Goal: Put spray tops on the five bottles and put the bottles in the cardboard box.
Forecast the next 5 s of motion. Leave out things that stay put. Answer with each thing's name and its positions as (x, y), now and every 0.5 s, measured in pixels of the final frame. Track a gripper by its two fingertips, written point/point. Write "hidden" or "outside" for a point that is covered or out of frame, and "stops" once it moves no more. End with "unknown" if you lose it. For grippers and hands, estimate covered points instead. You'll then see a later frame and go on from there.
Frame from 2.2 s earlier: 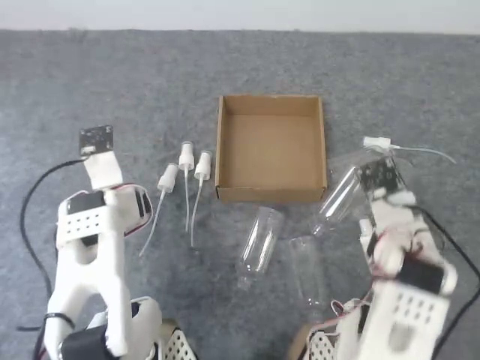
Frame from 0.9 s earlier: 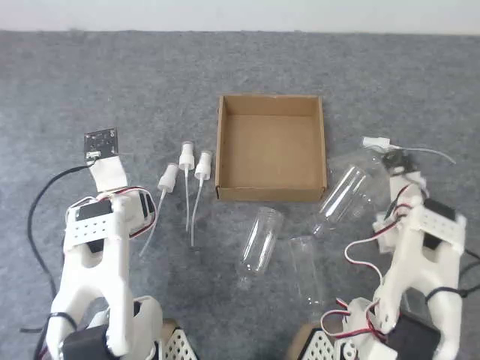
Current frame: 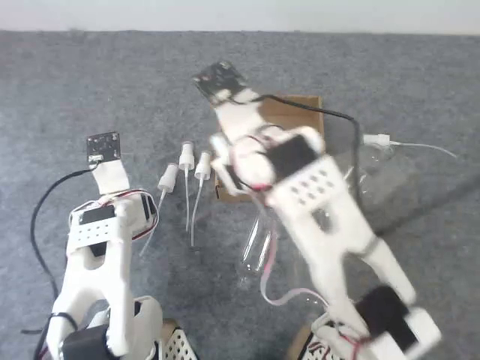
white spray top: hidden (195, 186) (196, 193) (197, 200) (198, 205) stops
clear plastic bottle: (341, 199) (341, 199) (341, 199) (341, 199) (341, 199) (341, 199) (341, 199) (341, 200) (345, 203) (348, 207) (350, 209)
right gripper: (244, 166)/(231, 174) (195, 158)/(182, 162) (215, 154)/(200, 158) (236, 149)/(219, 154) (261, 146)/(243, 152) (307, 147)/(290, 154) (353, 148)/(337, 156) (392, 149)/(377, 158) (404, 149)/(389, 158) (415, 150)/(401, 158) (419, 148)/(405, 156)

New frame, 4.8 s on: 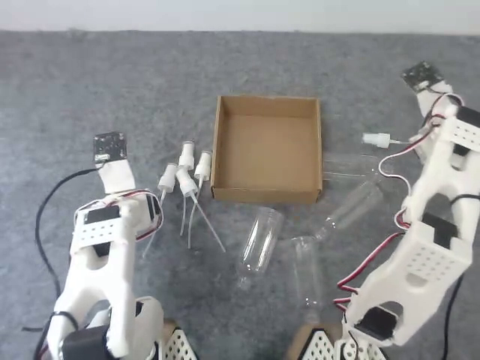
white spray top: (406, 142) hidden hidden hidden hidden hidden hidden (212, 191) (192, 187) (184, 191) (184, 191)
right gripper: (422, 150)/(408, 157) (414, 146)/(401, 153) (405, 142)/(394, 149) (406, 128)/(395, 134) (403, 89)/(392, 94) (323, 100)/(311, 106) (241, 139)/(229, 145) (202, 156)/(189, 159) (212, 154)/(195, 155) (268, 139)/(248, 146) (325, 150)/(306, 161)

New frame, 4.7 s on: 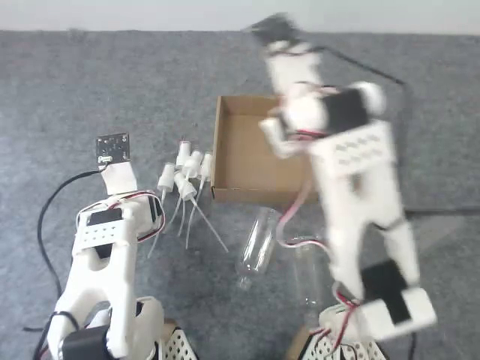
clear plastic bottle: (430, 233) (428, 233) (426, 234) (424, 234) (411, 223) (411, 223) (411, 223) (411, 223) (411, 223) (411, 223) (418, 231)
right gripper: (301, 131)/(281, 141) (340, 162)/(323, 174) (379, 192)/(365, 207) (417, 223)/(407, 240) (434, 229)/(414, 248) (431, 235)/(406, 253) (432, 215)/(410, 233) (431, 216)/(411, 235) (427, 225)/(405, 245) (426, 226)/(406, 246) (415, 220)/(399, 240)

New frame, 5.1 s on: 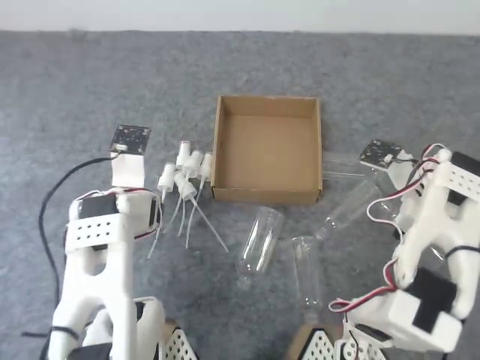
white spray top: (162, 205) (162, 205) (162, 205) (162, 205) (159, 205) (158, 206) (133, 202) hidden hidden hidden hidden
white spray top: (198, 209) (198, 209) (198, 209) (198, 209) (176, 214) stops
left gripper: (137, 208)/(148, 209) (131, 206)/(142, 207) (126, 189)/(138, 190) (155, 180)/(178, 182) (154, 169)/(177, 172) (153, 173)/(167, 174) (135, 166)/(149, 168) (125, 192)/(139, 193) (127, 198)/(142, 200) (127, 198)/(142, 200) (124, 191)/(139, 192)
right gripper: (413, 219)/(397, 238) (413, 223)/(393, 241) (433, 236)/(408, 254) (433, 236)/(409, 254) (433, 236)/(409, 254) (433, 236)/(409, 254) (433, 236)/(409, 254) (433, 236)/(414, 254) (425, 224)/(408, 239) (428, 227)/(409, 244) (422, 220)/(399, 238)

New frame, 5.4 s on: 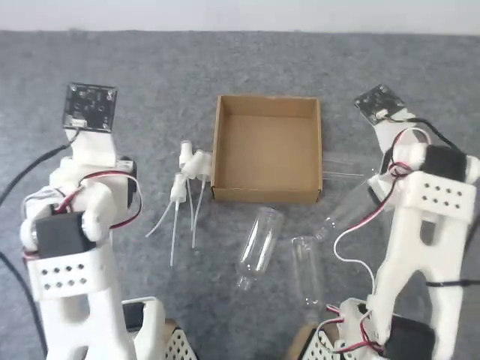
clear plastic bottle: hidden (449, 263) hidden (455, 274) hidden hidden hidden (432, 254) hidden hidden hidden
left gripper: (111, 162)/(127, 163) (117, 177)/(133, 178) (126, 196)/(140, 198) (129, 201)/(143, 202) stops
right gripper: (395, 190)/(376, 205) (448, 206)/(429, 219) (437, 206)/(421, 217) (471, 227)/(455, 241) (476, 257)/(462, 276) (465, 259)/(452, 277) (455, 258)/(441, 276) (433, 239)/(414, 252) (425, 211)/(399, 217) (427, 200)/(402, 211) (427, 204)/(404, 220)

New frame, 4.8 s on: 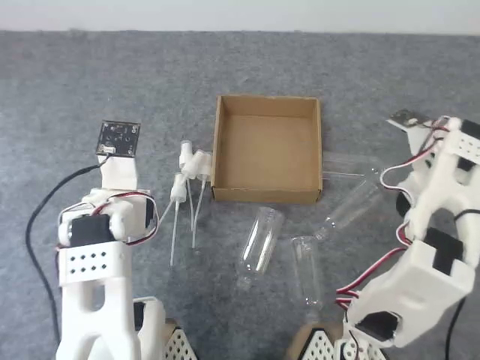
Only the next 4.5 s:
white spray top: hidden hidden hidden hidden (120, 204) (121, 175) (123, 139) (139, 132) (165, 145) (191, 159)
clear plastic bottle: hidden hidden hidden hidden (397, 199) hidden hidden hidden hidden (217, 200)
left gripper: (130, 203)/(144, 205) (130, 203)/(144, 205) (130, 203)/(144, 205) (130, 203)/(144, 205) (118, 172)/(134, 173) (105, 136)/(126, 133) (92, 101)/(118, 93) (106, 96)/(134, 89) (139, 112)/(165, 108) (172, 128)/(196, 127)
right gripper: (427, 201)/(403, 218) (427, 208)/(404, 223) (426, 215)/(401, 230) (425, 219)/(401, 232) (409, 183)/(384, 190) (332, 183)/(310, 195) (241, 195)/(222, 214) (206, 196)/(188, 221) (209, 189)/(188, 218) (212, 183)/(188, 216)

